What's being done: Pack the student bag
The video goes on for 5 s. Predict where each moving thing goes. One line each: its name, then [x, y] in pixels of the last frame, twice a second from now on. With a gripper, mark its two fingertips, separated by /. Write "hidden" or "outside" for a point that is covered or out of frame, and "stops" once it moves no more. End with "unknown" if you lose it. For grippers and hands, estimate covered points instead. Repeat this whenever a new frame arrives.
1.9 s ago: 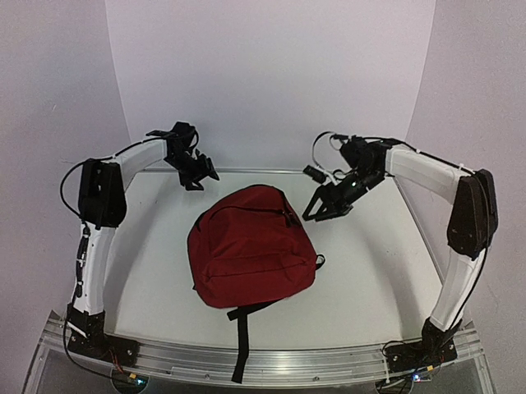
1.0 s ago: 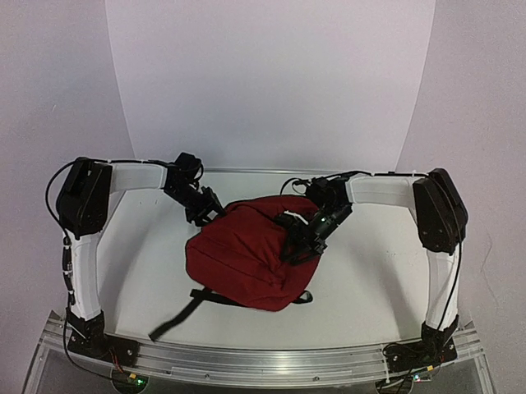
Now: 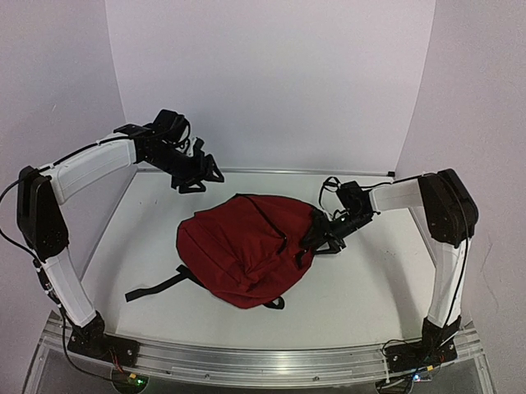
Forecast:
red backpack: [247, 248] [242, 243] [237, 242] [237, 242] [238, 244] [240, 245] [243, 247] [243, 247] [243, 247] [241, 246] [239, 245]
robot's left gripper: [206, 190]/[224, 181] [247, 202]/[257, 200] [262, 222]/[271, 222] [260, 232]/[270, 233] [265, 234]/[266, 234] [256, 219]/[257, 218] [272, 222]/[273, 222] stops
robot's right gripper: [301, 244]/[311, 253] [298, 211]/[299, 211] [289, 207]/[289, 208] [288, 208]/[288, 208] [289, 209]/[289, 209] [306, 218]/[306, 218] [307, 219]/[317, 226] [287, 242]/[296, 247] [276, 232]/[285, 240] [271, 229]/[277, 235] [272, 234]/[272, 234]

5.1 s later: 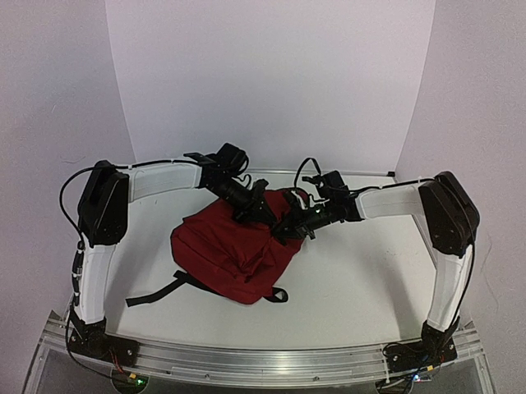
red backpack: [239, 245] [238, 243] [242, 242] [242, 242] [241, 242] [238, 240] [238, 240] [241, 240] [249, 245] [256, 245] [263, 244]
robot's left gripper: [274, 221]/[274, 221] [253, 217]/[254, 217] [255, 216]/[256, 215] [265, 216]/[265, 216] [269, 217]/[269, 216] [269, 218]/[269, 217] [250, 218]/[250, 218] [248, 216]/[249, 216] [263, 227]/[264, 227] [217, 190]/[233, 182] [237, 201]/[253, 197]
robot's right gripper: [273, 234]/[273, 234] [282, 233]/[282, 233] [293, 229]/[293, 229] [285, 221]/[296, 228] [272, 233]/[285, 242] [274, 229]/[274, 229] [280, 228]/[280, 229] [282, 228]/[283, 228] [293, 231]/[294, 231] [307, 226]/[307, 226] [307, 226]/[307, 225]

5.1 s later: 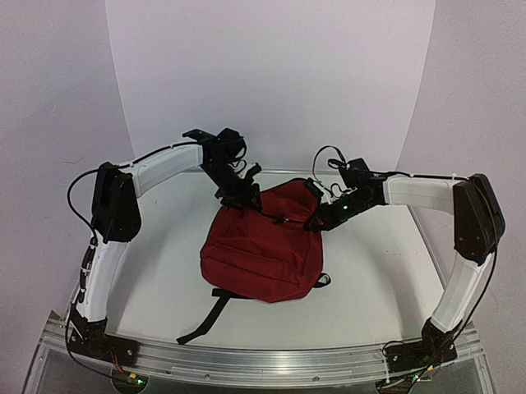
robot's left gripper: [246, 211]/[261, 212] [250, 223]/[264, 235] [264, 229]/[267, 233] [258, 210]/[258, 210] [254, 202]/[254, 202] [233, 175]/[247, 174] [268, 211]/[281, 214] [267, 216]/[273, 218] [271, 221]/[274, 222] [252, 220]/[252, 220] [219, 219]/[219, 219]

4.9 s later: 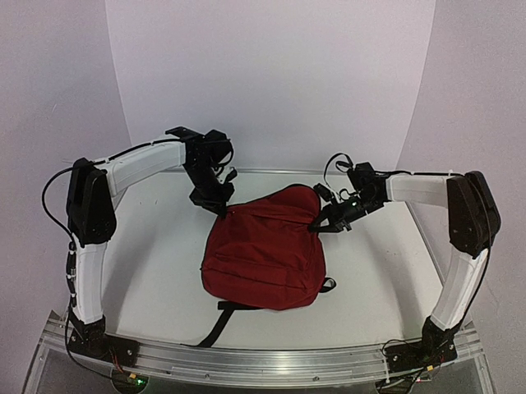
red backpack: [265, 250] [266, 250] [268, 251] [268, 251] [274, 251] [268, 245] [261, 241] [264, 239] [269, 234] [270, 233] [268, 228]
robot's left gripper: [223, 215]/[223, 215] [219, 225]/[219, 225] [194, 222]/[217, 219] [216, 287]/[243, 287] [215, 278]/[240, 269] [211, 200]/[231, 190] [221, 232]/[244, 228] [204, 262]/[227, 254] [201, 215]/[221, 204] [216, 258]/[236, 250] [218, 254]/[219, 254]
robot's right gripper: [311, 229]/[311, 229] [312, 232]/[312, 232] [325, 220]/[336, 220] [301, 193]/[310, 192] [301, 224]/[310, 222] [300, 269]/[308, 263] [321, 218]/[332, 217] [324, 262]/[330, 264] [318, 251]/[325, 252] [314, 231]/[324, 236] [319, 242]/[319, 242]

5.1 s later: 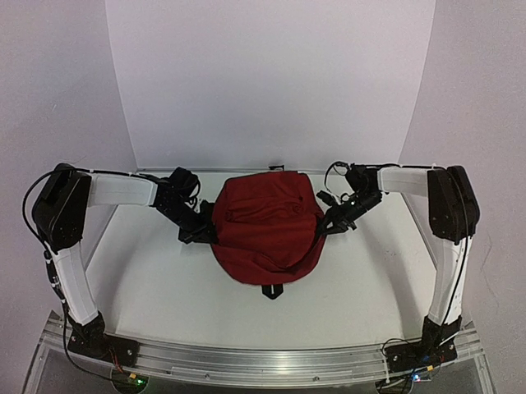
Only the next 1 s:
robot's left gripper: [216, 241]/[216, 241] [214, 240]/[214, 240] [178, 233]/[203, 221]
robot's right gripper: [319, 233]/[319, 233] [323, 244]/[323, 244] [339, 221]/[352, 221]

